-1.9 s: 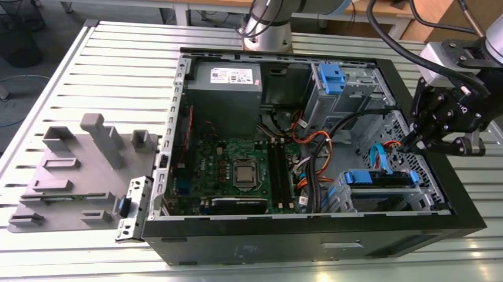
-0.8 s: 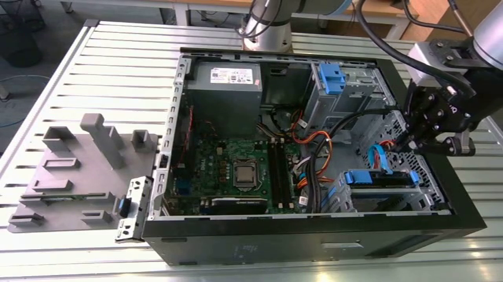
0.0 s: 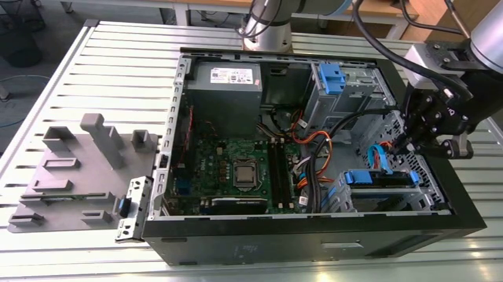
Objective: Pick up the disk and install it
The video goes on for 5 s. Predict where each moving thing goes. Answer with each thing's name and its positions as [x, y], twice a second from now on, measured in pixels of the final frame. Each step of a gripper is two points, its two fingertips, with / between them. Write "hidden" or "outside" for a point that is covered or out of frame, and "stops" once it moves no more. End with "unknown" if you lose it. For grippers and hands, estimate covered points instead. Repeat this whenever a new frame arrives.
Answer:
black power connector with orange wires: [391, 151] [394, 155] [396, 159] [397, 164] [400, 169] [402, 172] [402, 174] stops
gripper: [400, 146]/[402, 150] [402, 151]/[404, 154] [404, 155]/[406, 159] [406, 159]/[408, 163] [408, 164]/[410, 168] [410, 168]/[412, 172] [411, 170]/[413, 175] stops

